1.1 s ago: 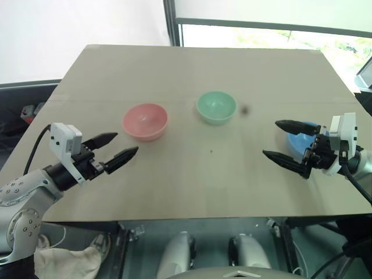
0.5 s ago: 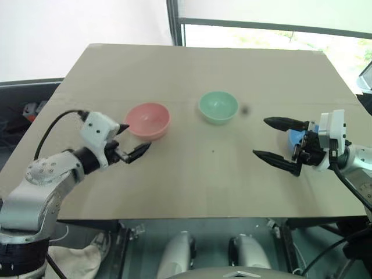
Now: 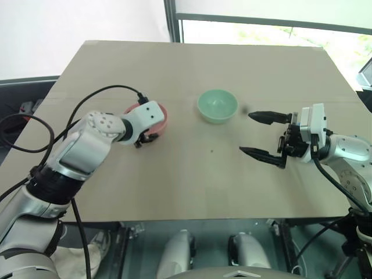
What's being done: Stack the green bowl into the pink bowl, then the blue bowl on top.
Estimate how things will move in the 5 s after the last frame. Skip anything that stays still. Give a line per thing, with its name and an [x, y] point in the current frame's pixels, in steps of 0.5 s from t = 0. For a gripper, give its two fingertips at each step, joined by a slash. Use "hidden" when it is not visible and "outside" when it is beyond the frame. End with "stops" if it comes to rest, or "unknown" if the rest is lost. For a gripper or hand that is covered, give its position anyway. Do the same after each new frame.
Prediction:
pink bowl: [146, 121] [167, 120] [222, 136] [230, 148] [234, 149] [234, 149] [234, 149] [231, 148] stops
green bowl: [218, 107] [219, 107] [220, 107] [219, 107] [225, 106] [224, 103] [226, 94] [242, 111] [246, 132] [232, 145] [231, 145]
blue bowl: [312, 141] [312, 141] [312, 141] [313, 141] [320, 143] [320, 143] [320, 143] [317, 142] stops
left gripper: [148, 122]/[159, 135] [176, 135]/[179, 139] [219, 150]/[220, 159] [216, 134]/[211, 155] [202, 101]/[199, 117] [216, 106]/[209, 117] [218, 113]/[215, 116] [225, 129]/[223, 132] [229, 142]/[223, 149] [220, 132]/[209, 155] [201, 120]/[199, 150]
right gripper: [248, 115]/[239, 148] [253, 118]/[241, 150] [270, 122]/[253, 152] [279, 125]/[259, 154] [284, 126]/[262, 153] [312, 136]/[283, 158] [317, 137]/[286, 159] [335, 153]/[302, 173] [347, 163]/[312, 184] [335, 152]/[305, 174] [315, 143]/[299, 157]

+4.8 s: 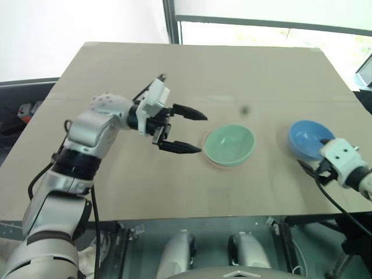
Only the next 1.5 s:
blue bowl: [312, 140] [322, 138] [269, 137] [237, 134]
left gripper: [208, 119]/[202, 151] [192, 120]/[195, 149] [185, 121]/[191, 148] [181, 123]/[190, 147]
right gripper: [320, 141]/[297, 160] [308, 148]/[301, 153] [265, 145]/[259, 158] [243, 133]/[234, 155]

